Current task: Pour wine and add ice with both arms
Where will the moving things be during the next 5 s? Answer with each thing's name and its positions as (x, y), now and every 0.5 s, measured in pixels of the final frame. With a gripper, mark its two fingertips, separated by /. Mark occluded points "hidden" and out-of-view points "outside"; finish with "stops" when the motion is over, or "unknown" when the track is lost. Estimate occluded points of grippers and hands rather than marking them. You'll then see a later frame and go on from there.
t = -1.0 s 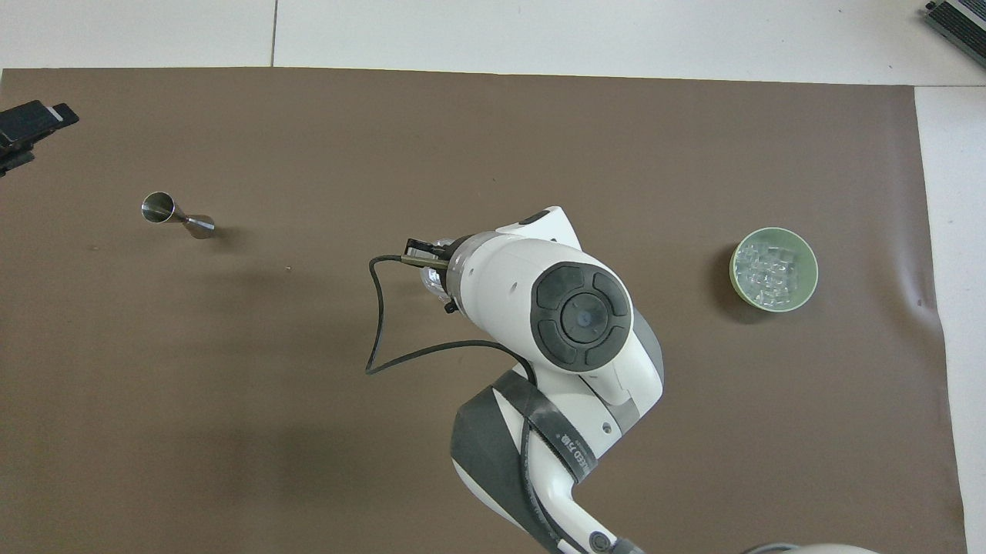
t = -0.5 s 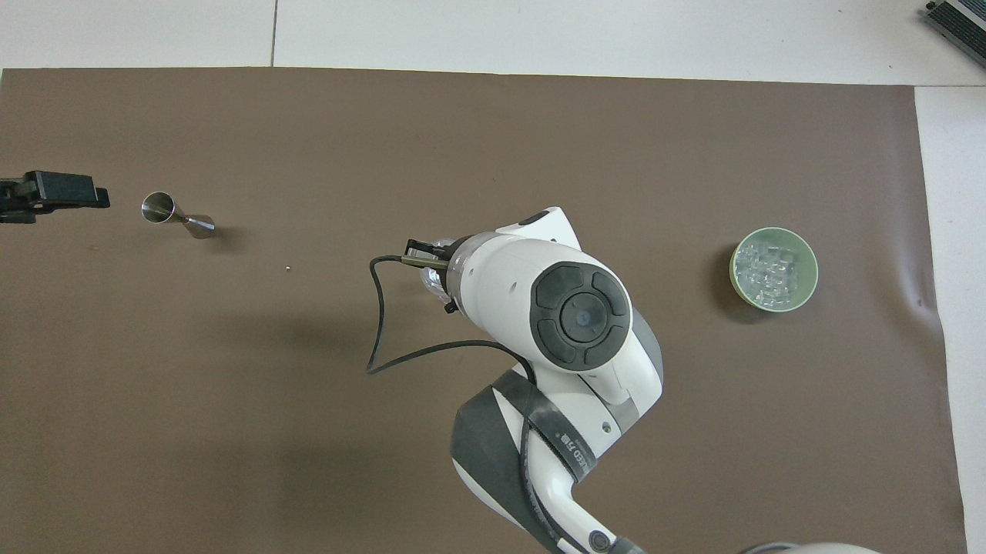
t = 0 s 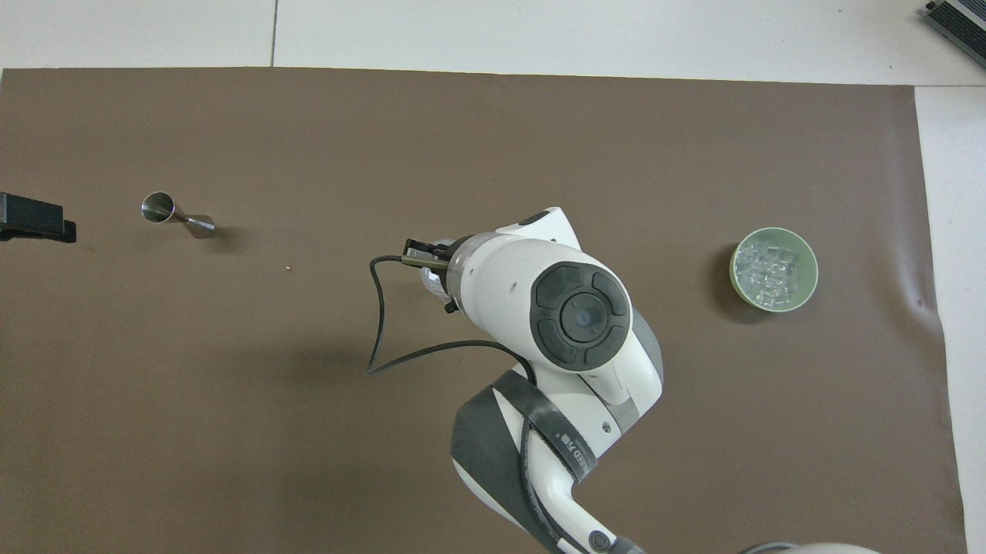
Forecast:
robot's left gripper: (68, 231)/outside (63, 233)/outside (56, 242)/outside (62, 248)/outside stops
robot's right gripper: (461, 263)/(427, 254) (475, 260)/(413, 244) (569, 244)/(499, 223) (657, 228)/(583, 204) (771, 221)/(689, 200) (888, 227)/(802, 212) (976, 266)/(885, 254) outside/(903, 275) (970, 295)/(882, 287) stops

